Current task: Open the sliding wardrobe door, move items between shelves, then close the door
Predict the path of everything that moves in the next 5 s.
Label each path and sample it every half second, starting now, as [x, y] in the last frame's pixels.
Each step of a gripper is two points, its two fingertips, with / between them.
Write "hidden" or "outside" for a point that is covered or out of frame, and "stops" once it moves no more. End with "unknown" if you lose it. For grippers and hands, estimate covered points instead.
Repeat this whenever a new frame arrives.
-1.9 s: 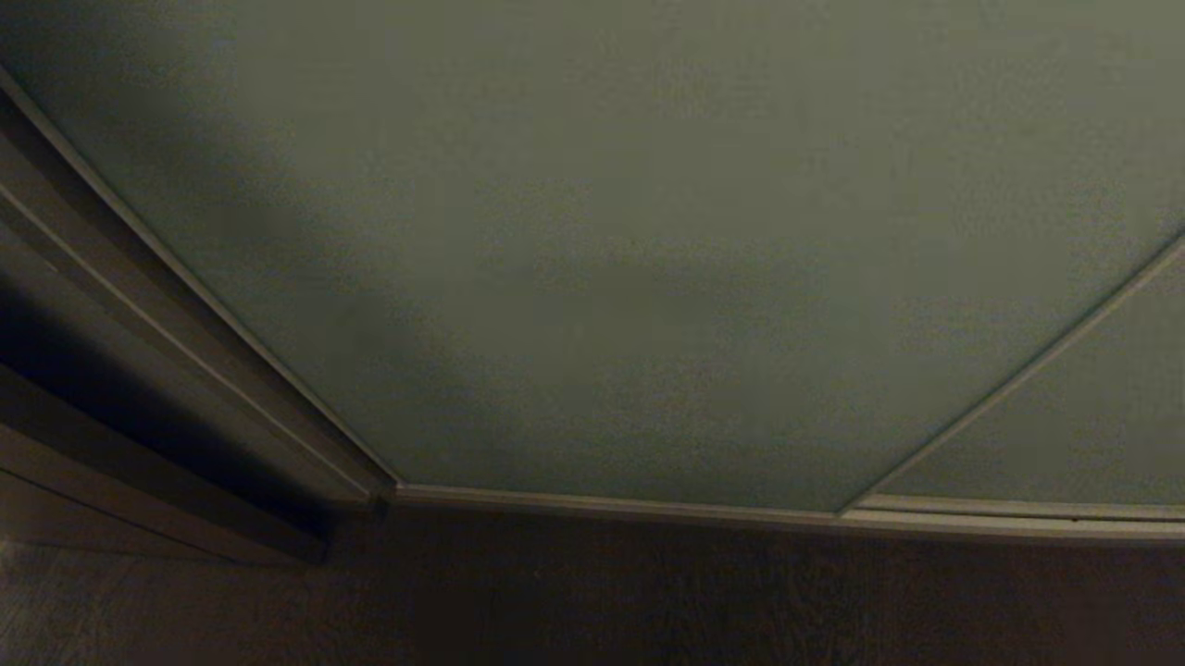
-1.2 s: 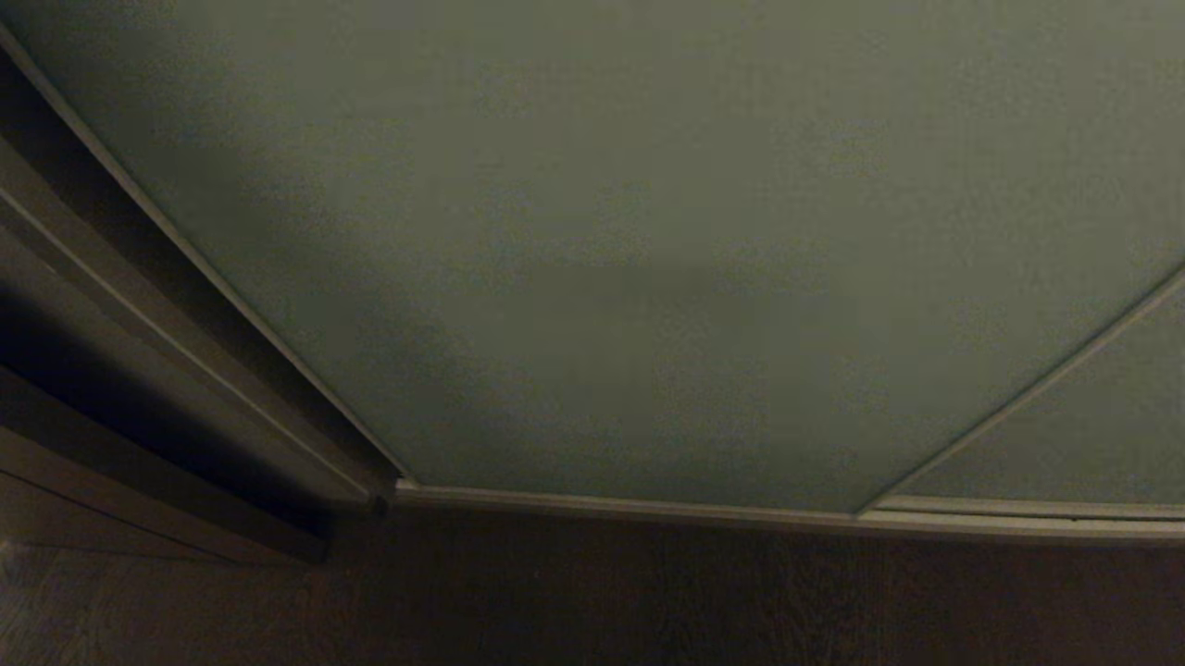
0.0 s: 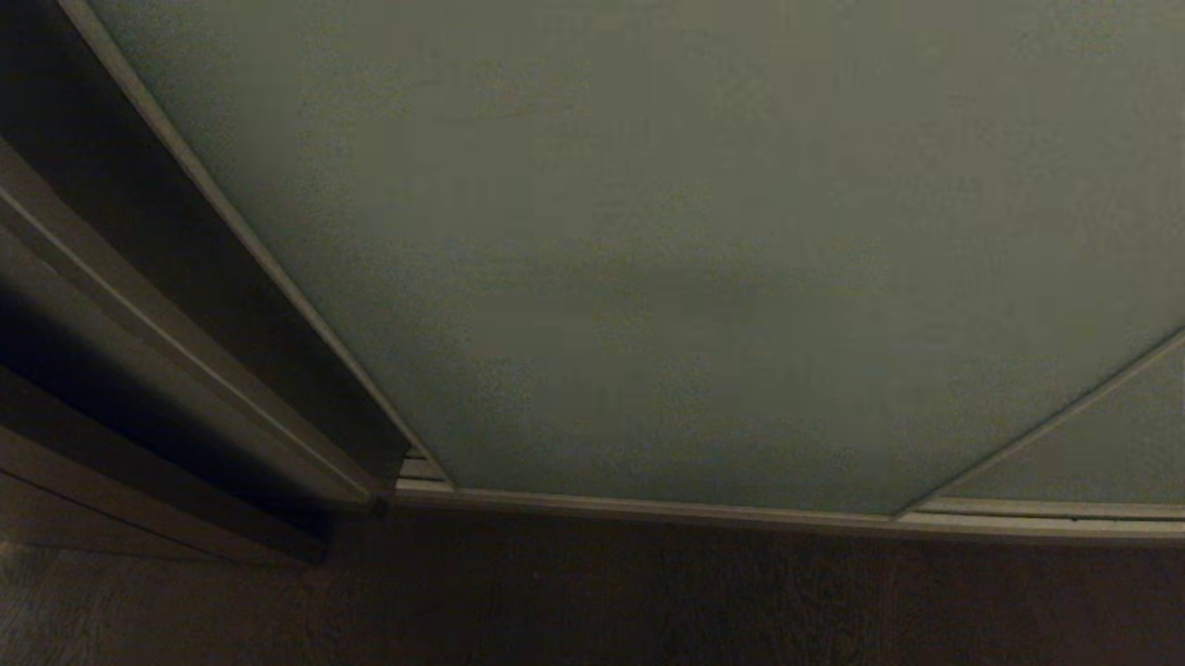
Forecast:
pale green sliding wardrobe door: [679, 239] [684, 239] [690, 239] [714, 242] [786, 248] [856, 255] [902, 263] [949, 271] [989, 289] [1015, 306] [1033, 325]
robot's left gripper: outside [8, 8]/[10, 7] [72, 15]/[75, 15] [156, 17]/[158, 17] [276, 46]/[278, 46] [420, 61]/[422, 61] [536, 76]/[538, 76] [644, 98]/[646, 98] [755, 131]/[757, 131] [841, 156]/[843, 156] [841, 131]/[844, 132]

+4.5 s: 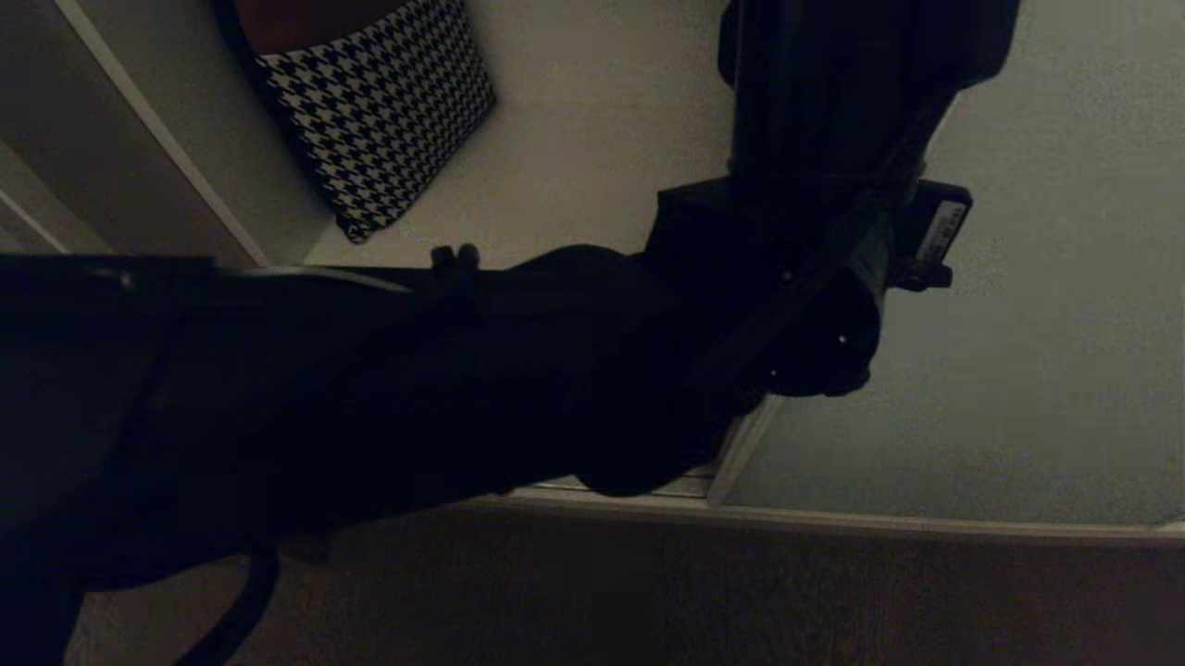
pale green sliding wardrobe door: [1016, 307] [1034, 326] [1048, 344] [1056, 356] [1060, 362] [1063, 364] [1063, 364] [1063, 364] [1063, 364] [1063, 368] [1065, 383]
blue and pink plush koala: hidden [544, 418] [544, 418] [544, 418] [544, 418] [544, 418] [544, 418] [544, 418] [544, 418] [543, 413] [539, 388]
green plush frog: hidden hidden [628, 398] [628, 398] [628, 398] [628, 398] [628, 398] [628, 398] [628, 398] [628, 392] [629, 364]
robot's left gripper: [848, 161]/[850, 161] [829, 118]/[832, 119] [511, 21]/[513, 21] [68, 180]/[71, 180] outside outside outside outside outside stops

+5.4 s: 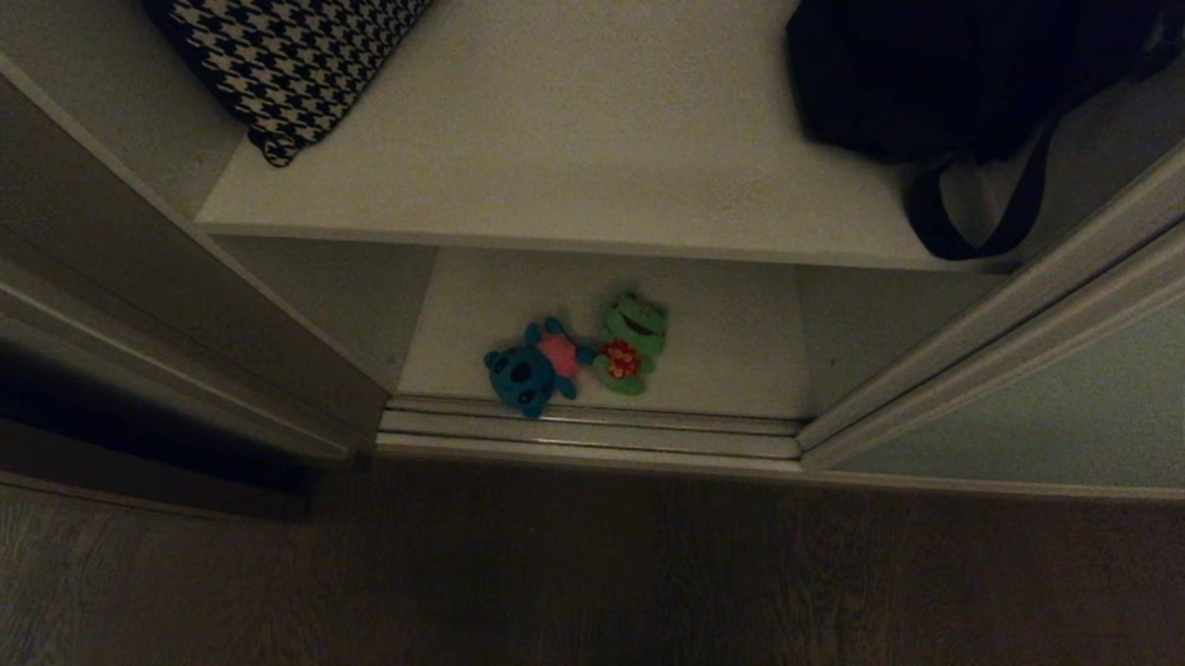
blue and pink plush koala: [535, 368] [528, 339] [523, 319] [522, 313] stops
green plush frog: [629, 342] [632, 312] [633, 291] [633, 284] stops
robot's left gripper: outside outside outside outside outside outside outside [62, 661]/[64, 661] [253, 597]/[255, 597] [372, 466]/[373, 466] [409, 361]/[412, 361]

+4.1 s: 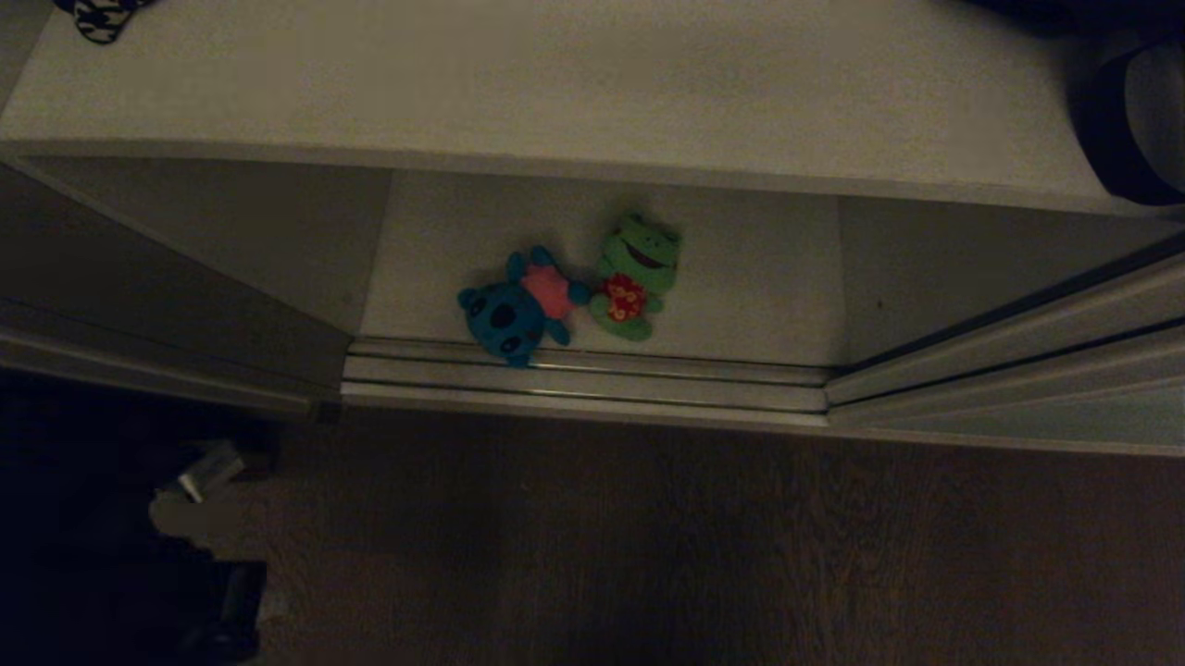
blue and pink plush koala: [520, 307] [520, 307] [520, 307] [521, 306] [524, 302] [534, 296] [536, 296] [538, 296] [545, 298] stops
robot's left gripper: [272, 584]/[274, 584] [381, 450]/[382, 450] [408, 356]/[416, 354] [407, 327]/[444, 314] [427, 309]/[469, 294] [441, 306]/[482, 289] [429, 284]/[468, 261] [459, 302]/[495, 281] [482, 310]/[517, 290] [487, 314]/[522, 296] [492, 314]/[526, 296]

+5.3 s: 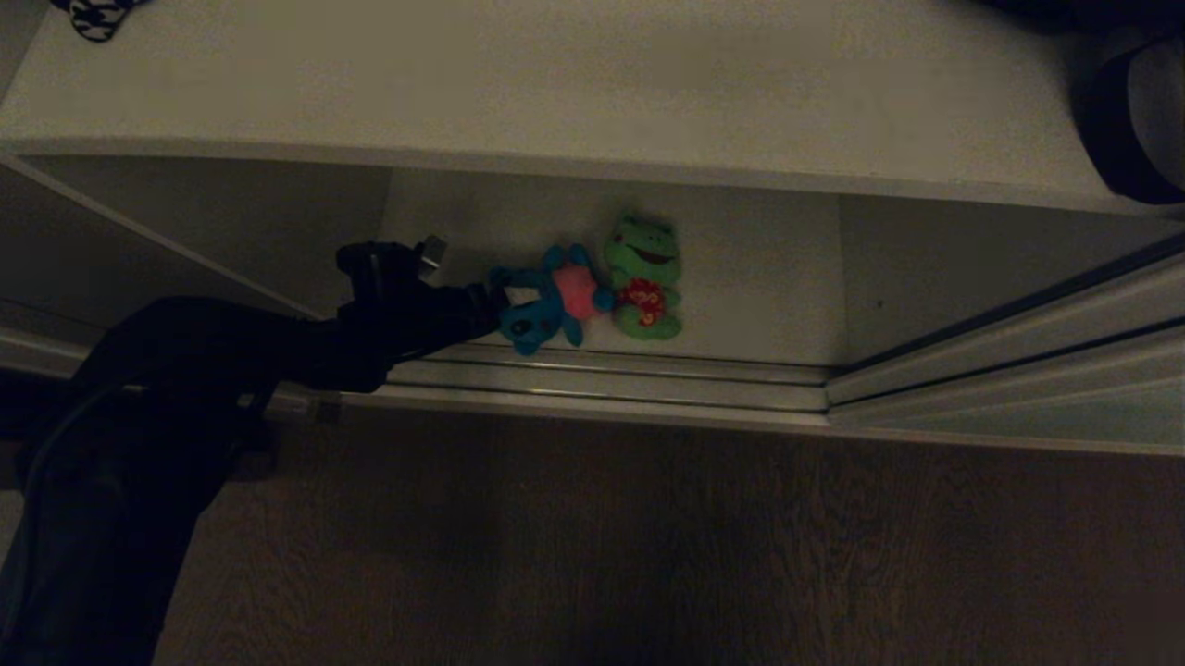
blue and pink plush koala: [550, 300] [552, 301] [554, 302] [554, 303] [554, 305] [542, 335] [531, 364] [484, 417] [424, 479] [293, 568] [115, 535]
robot's left gripper: [488, 306]/[523, 287] [486, 298]/[521, 278] [487, 298]/[522, 281] [507, 297]/[521, 290] [510, 289]/[515, 286] [492, 305]/[498, 301] [474, 341]/[482, 338] [454, 409]/[463, 407] [378, 446]/[388, 445] [230, 519]/[238, 522] outside

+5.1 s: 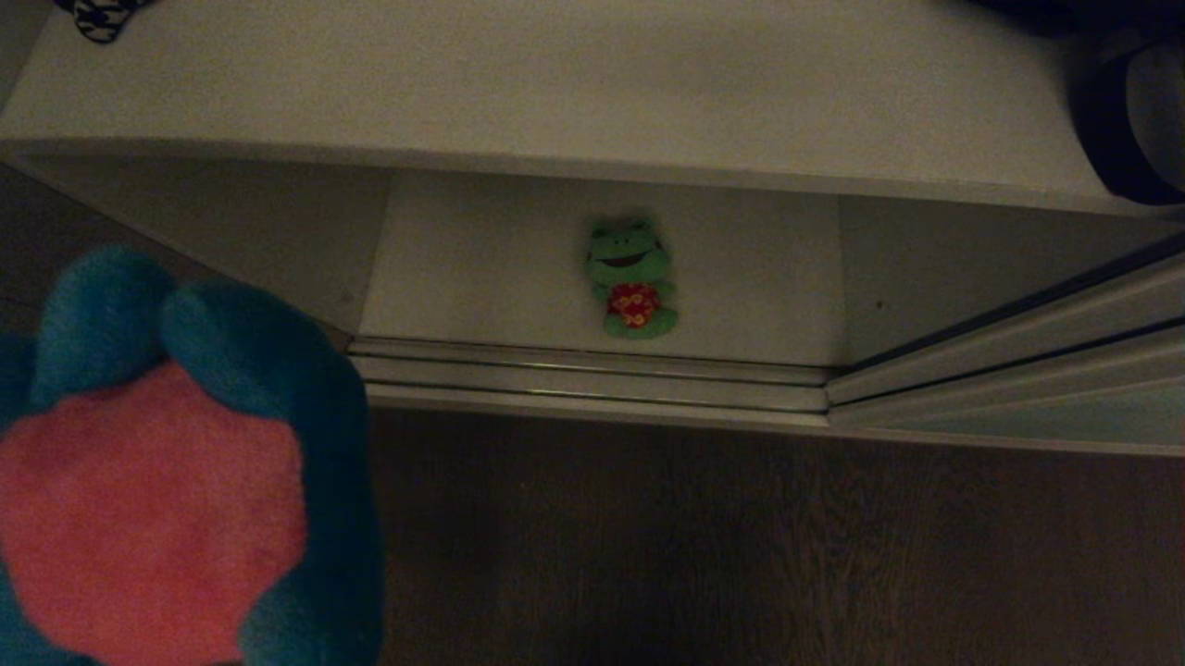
blue and pink plush koala: [65, 509] [130, 184] [278, 37] [370, 23] [427, 13] [431, 9] stops
robot's left gripper: outside outside outside outside outside outside outside outside outside [116, 46]/[117, 44] [190, 593]/[191, 593]

